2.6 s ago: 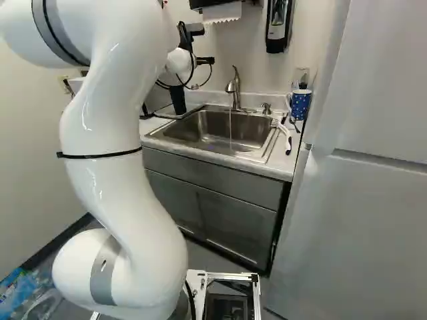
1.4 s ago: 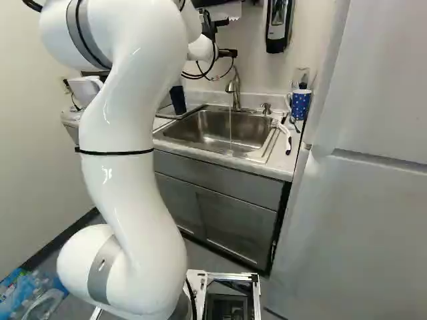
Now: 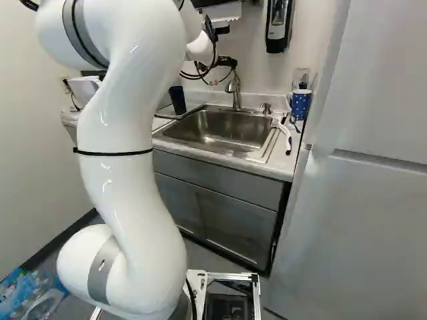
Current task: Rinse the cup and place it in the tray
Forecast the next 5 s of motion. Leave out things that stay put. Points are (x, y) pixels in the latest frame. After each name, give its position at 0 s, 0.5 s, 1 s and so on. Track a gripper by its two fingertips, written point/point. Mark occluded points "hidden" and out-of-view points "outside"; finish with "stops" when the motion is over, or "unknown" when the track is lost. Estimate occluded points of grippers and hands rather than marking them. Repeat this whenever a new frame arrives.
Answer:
black gripper with orange tips: (207, 64)/(236, 65) (206, 64)/(236, 65) (207, 65)/(239, 65) (208, 71)/(241, 69) (206, 84)/(240, 83) (204, 100)/(238, 100) (203, 111)/(235, 111) stops

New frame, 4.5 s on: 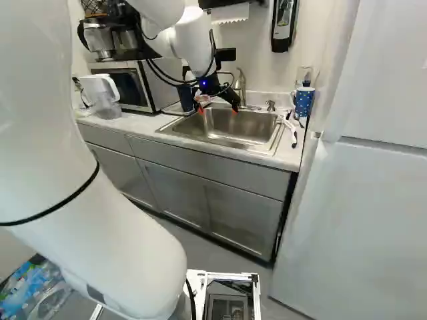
metal faucet lever: (242, 73) (238, 72) (235, 71) (232, 71) (226, 71) (220, 71) stops
black gripper with orange tips: (202, 113)/(234, 113) (202, 113)/(234, 114) (202, 113)/(234, 114) (202, 113)/(234, 114) (202, 113)/(234, 114) (202, 113)/(234, 114) (202, 114)/(234, 115) (202, 116)/(234, 117) (201, 119)/(232, 120) (198, 124)/(230, 124) (194, 129)/(227, 129)

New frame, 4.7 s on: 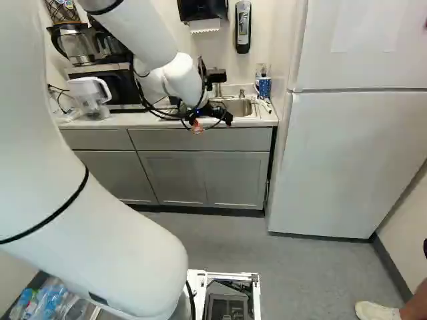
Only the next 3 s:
black gripper with orange tips: (197, 126)/(229, 126) (193, 131)/(226, 132) (188, 137)/(222, 138) (184, 145)/(218, 146) (181, 149)/(216, 150) (180, 152)/(214, 152) (179, 154)/(213, 154)

